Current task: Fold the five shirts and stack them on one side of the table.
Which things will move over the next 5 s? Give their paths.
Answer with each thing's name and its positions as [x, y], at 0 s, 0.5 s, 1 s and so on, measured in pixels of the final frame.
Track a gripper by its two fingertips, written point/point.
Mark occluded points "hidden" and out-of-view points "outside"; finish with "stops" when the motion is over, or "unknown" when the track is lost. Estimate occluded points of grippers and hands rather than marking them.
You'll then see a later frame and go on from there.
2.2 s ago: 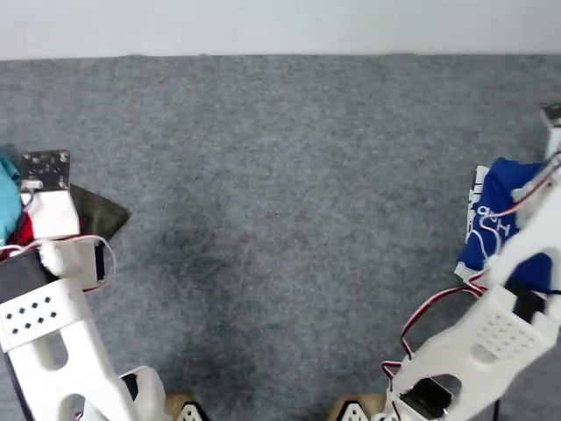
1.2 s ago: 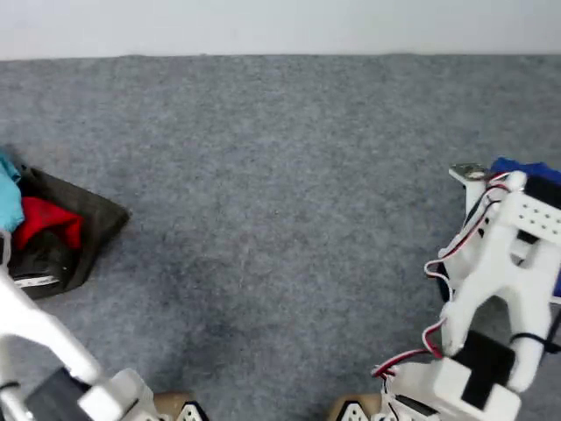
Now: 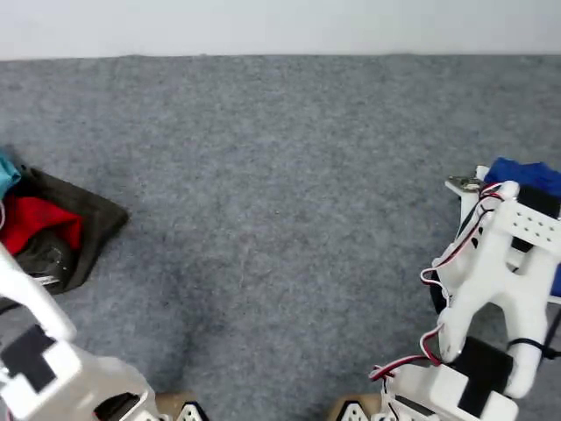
teal printed T-shirt: [5, 179] [57, 180] [206, 206] [204, 221] [203, 225] [203, 225] [203, 225] [201, 224] [196, 225] [177, 238] [164, 251]
left gripper: outside [46, 127]/[56, 127] [220, 132]/[231, 136] [148, 235]/[170, 245] [167, 273]/[190, 287] [219, 296]/[239, 315] [239, 303]/[253, 320] [242, 300]/[251, 309] [237, 263]/[246, 270] [152, 213]/[164, 221] [94, 215]/[108, 222]
right gripper: [440, 304]/[449, 310] [440, 304]/[449, 310] [440, 304]/[449, 310] [449, 307]/[458, 312] [451, 307]/[459, 312] [451, 307]/[459, 312] [451, 307]/[459, 312] [451, 307]/[459, 312] [451, 307]/[459, 312] [446, 307]/[455, 312] [394, 290]/[406, 290]

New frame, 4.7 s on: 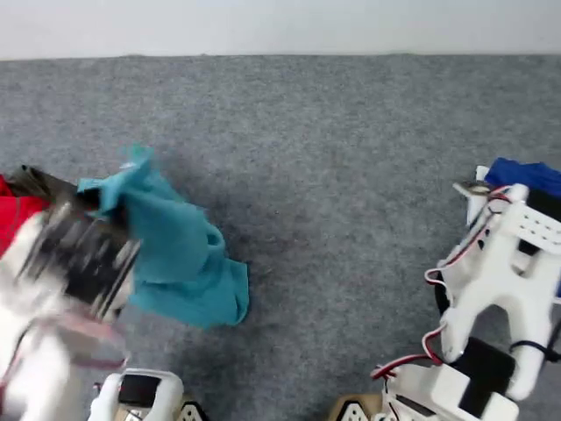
teal printed T-shirt: [167, 246] [162, 254] [157, 263] [156, 265] [156, 265] [176, 270] [201, 277] [227, 286] [242, 291] stops
left gripper: [100, 192]/[114, 201] [91, 230]/[104, 236] [82, 267]/[93, 271] [75, 278]/[87, 281] [74, 280]/[85, 282] [74, 280]/[85, 282] [74, 280]/[85, 282] [74, 282]/[86, 283] [75, 283]/[87, 285] stops
right gripper: [444, 307]/[452, 312] [361, 278]/[376, 275] [279, 250]/[299, 238] [210, 242]/[233, 225] [182, 262]/[198, 250] [216, 256]/[227, 249] [266, 255]/[275, 249] [320, 269]/[330, 260] [339, 267]/[356, 255] [298, 252]/[321, 239] [258, 252]/[278, 241]

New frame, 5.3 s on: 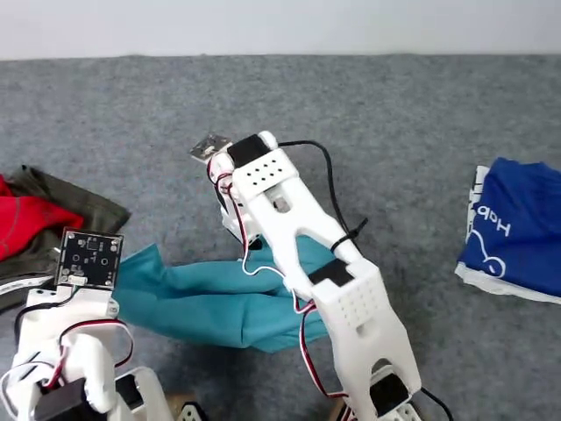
teal printed T-shirt: [242, 290] [242, 290] [242, 290] [242, 290] [242, 291] [241, 283] [231, 246] [237, 205] [257, 172] [225, 189] [103, 276]
left gripper: [77, 285]/[89, 287] [77, 285]/[89, 287] [77, 285]/[89, 287] [77, 285]/[89, 287] [77, 285]/[89, 287] [74, 281]/[85, 283] [31, 237]/[43, 236] outside outside outside [0, 118]/[0, 116]
right gripper: [247, 253]/[267, 241] [240, 259]/[259, 248] [238, 263]/[256, 252] [240, 265]/[257, 256] [245, 266]/[255, 260] [266, 221]/[275, 215] [334, 150]/[343, 143] [427, 106]/[438, 100] [519, 78]/[533, 79] [558, 105]/[559, 106] [558, 142]/[559, 142]

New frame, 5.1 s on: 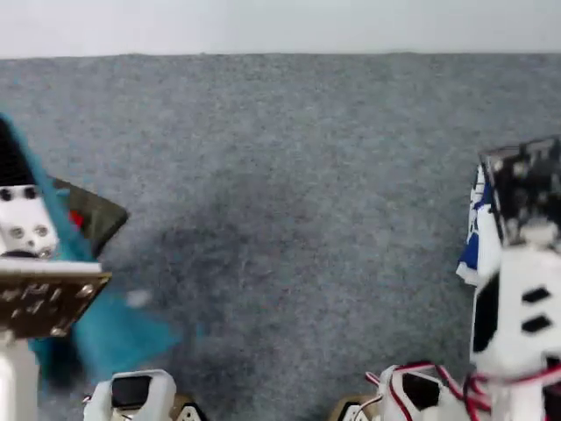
teal printed T-shirt: [79, 294] [149, 268] [159, 298] [158, 303] [158, 303] [158, 303] [158, 300] [168, 270] [194, 229] [226, 213] [242, 218]
left gripper: [0, 118]/[0, 116] [72, 121]/[84, 139] [99, 247]/[110, 255] [77, 281]/[87, 287] [78, 284]/[89, 289] [78, 284]/[89, 289] [71, 281]/[82, 286] [41, 252]/[55, 255] [9, 183]/[27, 186] [3, 119]/[14, 124] [0, 95]/[0, 96]
right gripper: [558, 149]/[559, 149] [428, 187]/[440, 177] [306, 237]/[327, 222] [242, 230]/[265, 215] [200, 250]/[222, 235] [189, 260]/[205, 248] [204, 235]/[213, 229] [252, 170]/[261, 163] [325, 119]/[336, 111] [425, 123]/[442, 115] [527, 157]/[546, 152]

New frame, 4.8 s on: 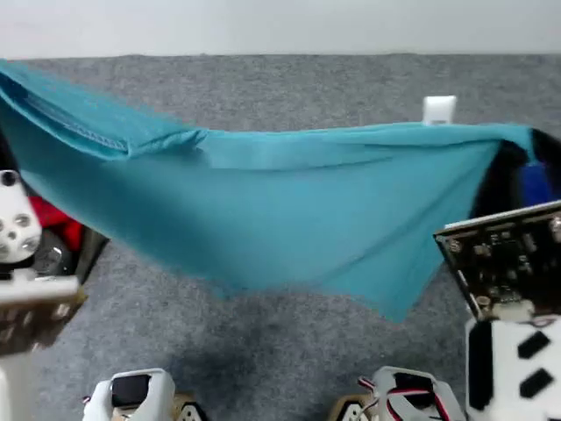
teal printed T-shirt: [250, 198] [230, 247] [268, 263] [267, 210] [277, 207] [280, 202] [276, 195] [274, 207] [274, 229] [274, 250] [274, 259]
left gripper: [0, 95]/[0, 96] outside [8, 149]/[10, 151] [54, 69]/[67, 79] [138, 73]/[147, 81] [161, 68]/[170, 77] [136, 44]/[145, 53] [139, 75]/[147, 84] [161, 147]/[169, 154] [179, 235]/[186, 243] [169, 301]/[176, 309]
right gripper: [510, 144]/[536, 136] [553, 176]/[559, 177] [542, 199]/[554, 197] [501, 137]/[516, 131] [449, 121]/[462, 114] [415, 95]/[427, 88] [399, 86]/[411, 79] [396, 111]/[408, 104] [401, 155]/[411, 148] [404, 201]/[414, 194] [416, 234]/[426, 226]

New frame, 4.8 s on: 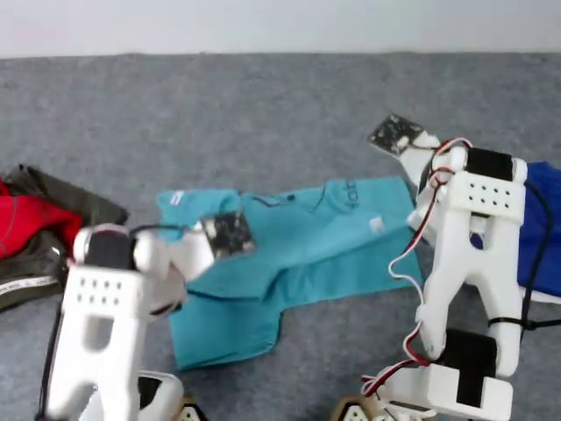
left gripper: [173, 292]/[180, 300] [165, 315]/[172, 323] [145, 311]/[164, 330] [129, 281]/[153, 295] [159, 240]/[184, 251] [181, 228]/[201, 233] [172, 229]/[187, 235] [159, 210]/[178, 218] [55, 236]/[73, 233] outside outside
right gripper: [414, 225]/[423, 218] [419, 247]/[430, 239] [428, 254]/[448, 239] [384, 232]/[408, 218] [370, 218]/[394, 208] [369, 220]/[392, 211] [389, 217]/[409, 210] [401, 203]/[422, 197] [347, 235]/[367, 227] [284, 278]/[304, 267] [235, 323]/[254, 311]

